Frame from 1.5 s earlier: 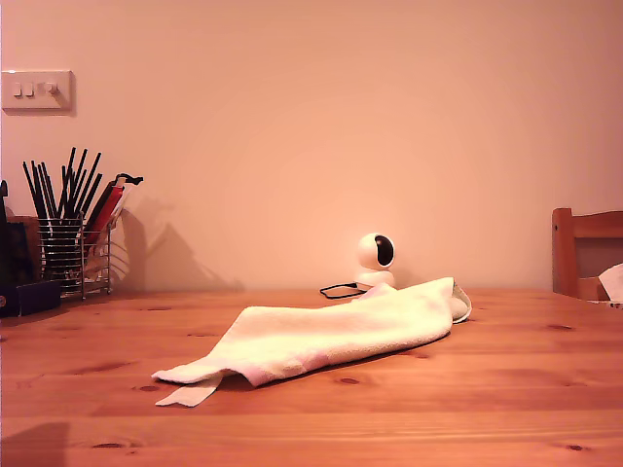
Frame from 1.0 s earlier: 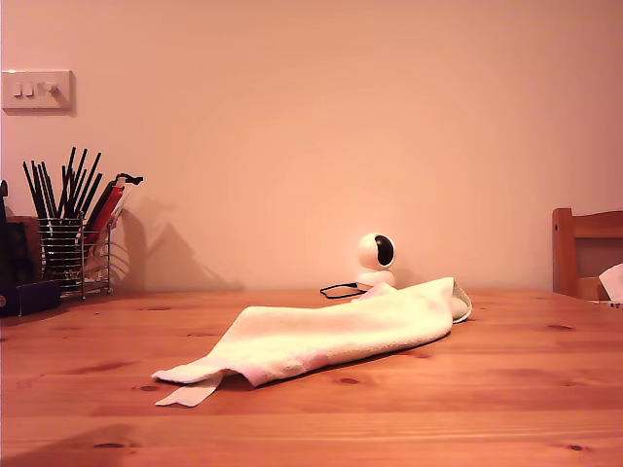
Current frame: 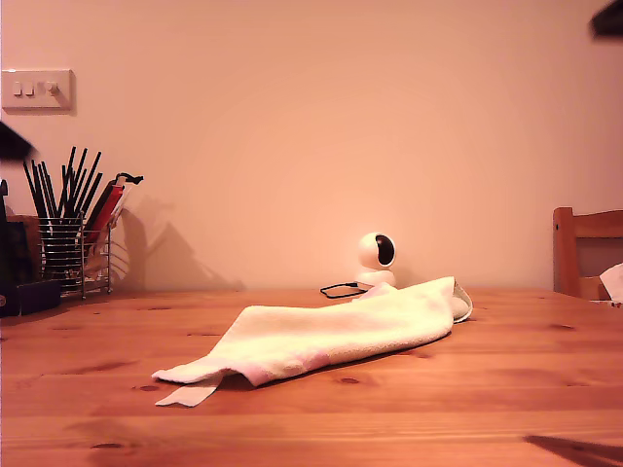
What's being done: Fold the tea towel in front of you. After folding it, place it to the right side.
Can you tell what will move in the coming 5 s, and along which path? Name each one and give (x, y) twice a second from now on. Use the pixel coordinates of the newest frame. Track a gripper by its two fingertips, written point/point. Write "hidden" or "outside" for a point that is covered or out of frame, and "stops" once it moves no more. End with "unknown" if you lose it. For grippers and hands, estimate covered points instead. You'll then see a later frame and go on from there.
pastel striped tea towel: (328, 335) (328, 335) (328, 335) (328, 335) (329, 334) (349, 332) (365, 283) (396, 267) (423, 254) (428, 254) (430, 254)
robot's left gripper: (27, 151)/(27, 150) (130, 237)/(128, 253) (172, 314)/(166, 343) (187, 358)/(178, 387) (196, 369)/(192, 383) (230, 366)/(230, 367) (331, 179)/(332, 178) (374, 136)/(375, 135) (405, 72)/(406, 71) (400, 77)/(402, 76) (406, 76)/(407, 74)
robot's right gripper: (594, 28)/(595, 29) (490, 120)/(490, 120) (448, 129)/(449, 129) (451, 133)/(451, 134) (449, 135)/(449, 136) (413, 145)/(420, 153) (405, 177)/(428, 184) (394, 187)/(422, 193) (377, 212)/(407, 220) (360, 212)/(396, 231) (383, 170)/(425, 192)

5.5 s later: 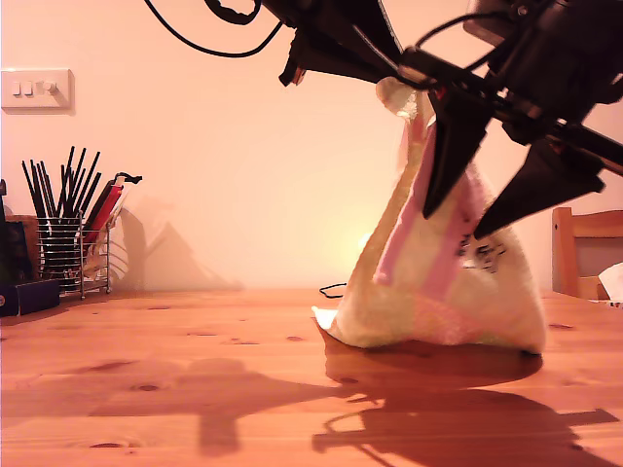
pastel striped tea towel: (438, 253) (444, 252) (445, 252) (437, 251) (433, 251) (422, 256) (404, 257) (424, 237) (422, 226) (417, 226) (412, 231)
robot's left gripper: (415, 76)/(416, 74) (422, 76)/(423, 74) (424, 71)/(426, 69) (407, 73)/(408, 70) (411, 61)/(413, 58) (353, 98)/(354, 96) (371, 78)/(372, 75) (401, 13)/(402, 9) outside (362, 50)/(363, 47) (363, 27)/(364, 24)
robot's right gripper: (426, 215)/(472, 233) (369, 174)/(415, 196) (406, 189)/(456, 203) (452, 210)/(505, 217) (457, 197)/(466, 198) (511, 228)/(512, 228) (396, 185)/(415, 189) (389, 166)/(430, 169) (451, 193)/(469, 192) (464, 176)/(465, 176) (415, 119)/(436, 123)

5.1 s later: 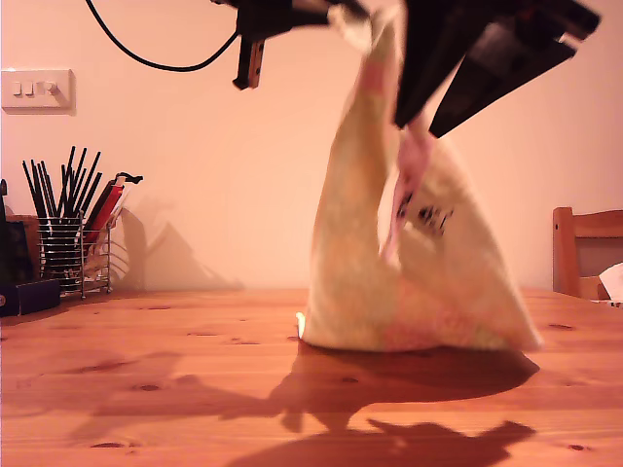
pastel striped tea towel: (411, 232) (417, 220) (411, 232) (428, 226) (445, 220) (440, 236) (426, 263) (427, 296) (428, 309) (430, 343) (432, 363)
robot's left gripper: (368, 13)/(369, 9) outside outside (310, 82)/(312, 80) (324, 63)/(326, 59) (304, 84)/(305, 81) (286, 111)/(287, 109) (305, 176)/(306, 175) (303, 183)/(304, 182) (316, 231)/(319, 230) (283, 239)/(298, 233)
robot's right gripper: (398, 124)/(429, 131) (362, 171)/(406, 176) (400, 207)/(403, 207) (539, 219)/(541, 218) outside outside (557, 127)/(558, 127) (551, 184)/(552, 184) (534, 192)/(534, 192) (530, 228)/(531, 227) (512, 219)/(533, 208)

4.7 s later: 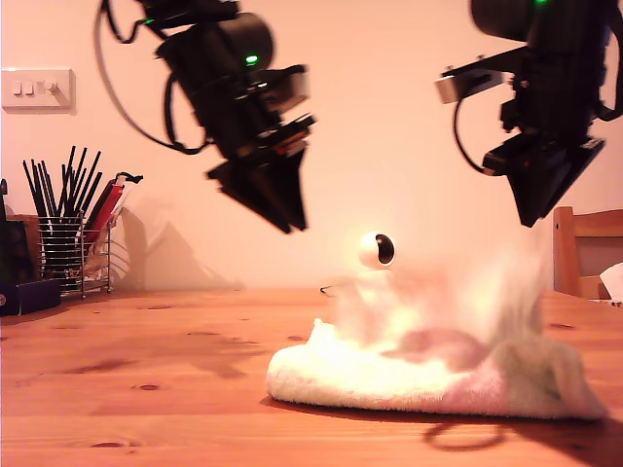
pastel striped tea towel: (433, 358) (432, 366) (431, 370) (431, 370) (431, 370) (432, 370) (433, 370) (433, 370) (433, 370) (434, 370) (440, 372)
robot's left gripper: (293, 232)/(305, 228) (298, 238)/(306, 233) (329, 206)/(329, 206) (306, 128)/(306, 128) (277, 205)/(277, 205) (315, 280)/(315, 280) (324, 315)/(325, 315) (327, 359)/(328, 359) (344, 355)/(344, 355) (347, 352)/(348, 352) (349, 403)/(349, 403)
robot's right gripper: (530, 224)/(541, 217) (513, 239)/(524, 236) (453, 176)/(454, 176) (424, 126)/(425, 126) (461, 139)/(462, 140) (527, 258)/(539, 261) (534, 328)/(565, 339) (550, 371)/(580, 379) (576, 369)/(608, 374) (559, 395)/(581, 399) (585, 405)/(588, 406)

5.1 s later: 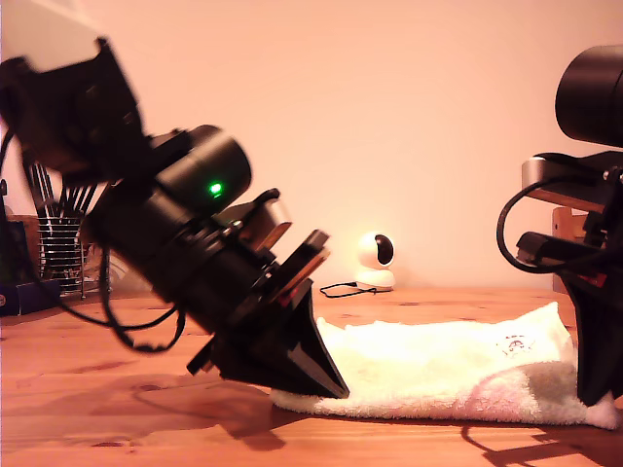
pastel striped tea towel: (441, 373) (442, 368) (445, 374) (444, 379) (441, 380) (441, 380) (441, 378) (440, 378) (438, 378) (435, 380) (429, 384)
robot's left gripper: (347, 404)/(347, 404) (313, 399)/(313, 399) (301, 394)/(302, 394) (303, 400)/(303, 400) (298, 394)/(298, 394) stops
robot's right gripper: (587, 405)/(590, 405) (611, 369)/(614, 369) outside (510, 271)/(519, 269) (526, 364)/(518, 351) (526, 449)/(515, 424) (535, 449)/(518, 419) (504, 415)/(491, 387) (498, 411)/(488, 384) (487, 441)/(478, 414) (465, 423)/(465, 420)

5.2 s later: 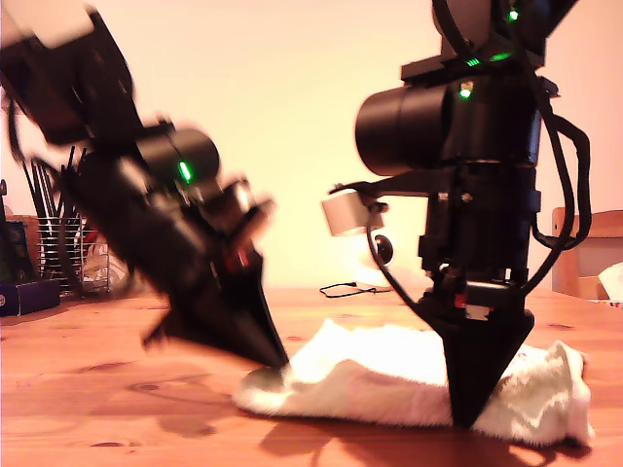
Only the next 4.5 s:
pastel striped tea towel: (426, 385) (409, 407) (411, 358) (420, 335) (439, 339) (442, 362) (439, 361) stops
robot's left gripper: (289, 381)/(290, 380) (264, 326)/(264, 326) (260, 331)/(261, 331) (265, 326)/(265, 326) (266, 325)/(267, 324) (276, 322)/(276, 322) (308, 311)/(308, 311) (328, 290)/(329, 290) (328, 358)/(329, 358) (311, 385)/(311, 385)
robot's right gripper: (461, 428)/(461, 426) (437, 442)/(437, 441) (436, 338)/(437, 339) (454, 296)/(456, 299) (497, 300)/(499, 302) (469, 363)/(474, 364) (457, 346)/(478, 346) (419, 254)/(434, 261) (417, 276)/(418, 276) (452, 317)/(452, 318)

